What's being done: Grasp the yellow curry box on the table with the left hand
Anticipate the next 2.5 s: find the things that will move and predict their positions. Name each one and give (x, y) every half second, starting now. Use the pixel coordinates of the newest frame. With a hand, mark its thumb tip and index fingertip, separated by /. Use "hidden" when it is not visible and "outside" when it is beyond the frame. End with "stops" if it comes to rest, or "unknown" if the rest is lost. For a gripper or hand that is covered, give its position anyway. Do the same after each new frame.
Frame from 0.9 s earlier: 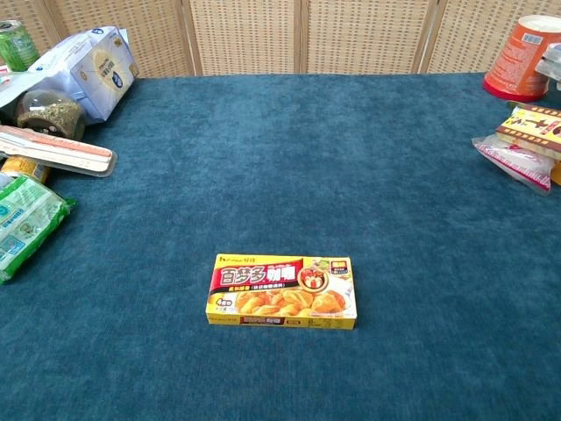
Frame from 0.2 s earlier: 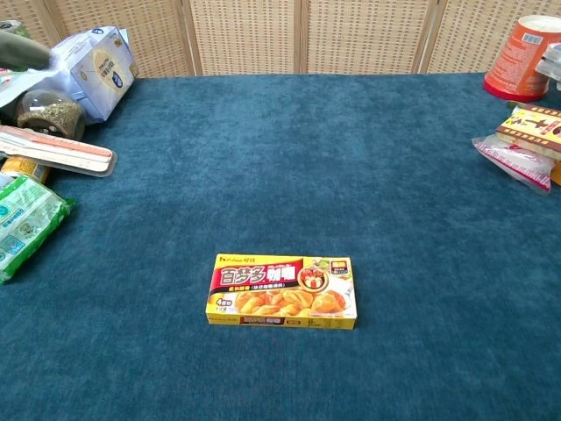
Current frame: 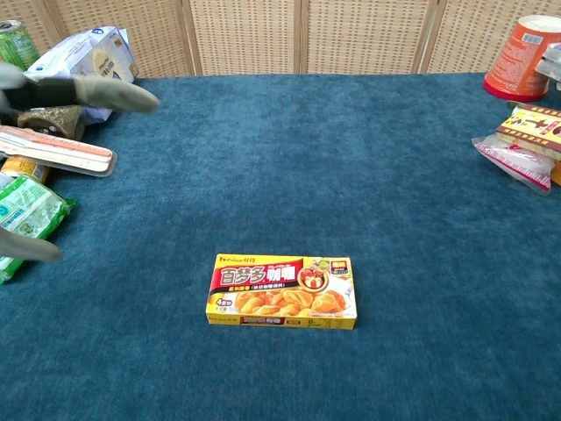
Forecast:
yellow curry box: (281, 291) (281, 291) (281, 291) (280, 293) (274, 277) (264, 212)
five-fingered robot hand: (58, 254)/(156, 104) (185, 327)/(287, 211) (231, 341)/(321, 239) (245, 339)/(314, 252) (248, 319)/(304, 241) (241, 256)/(292, 173)

